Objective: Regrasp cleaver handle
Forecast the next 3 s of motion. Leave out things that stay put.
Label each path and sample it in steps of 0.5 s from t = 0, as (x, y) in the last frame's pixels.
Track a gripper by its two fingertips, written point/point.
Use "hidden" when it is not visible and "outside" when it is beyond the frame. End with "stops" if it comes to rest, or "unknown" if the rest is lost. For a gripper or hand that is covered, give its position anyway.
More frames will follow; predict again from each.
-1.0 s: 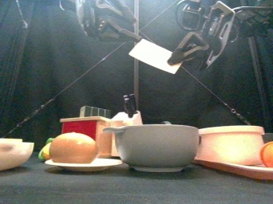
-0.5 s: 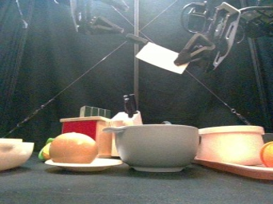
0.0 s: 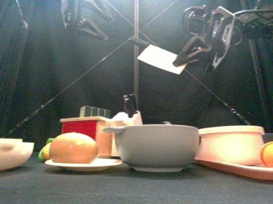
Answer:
cleaver with black handle: (160, 57) (160, 58) (165, 59) (171, 60) (174, 62) (177, 64) (179, 65)
left gripper: (112, 20)/(107, 39) (119, 1)/(120, 18) (123, 23)/(123, 40) (131, 28)/(130, 46) (141, 28)/(139, 45) (145, 35)/(144, 46) (149, 43)/(148, 47)
right gripper: (174, 64)/(176, 65) (173, 64)/(176, 65) (181, 66)/(183, 67) (188, 68)/(191, 69) (193, 71)/(195, 72) (196, 73)/(198, 73) (198, 75)/(200, 75)

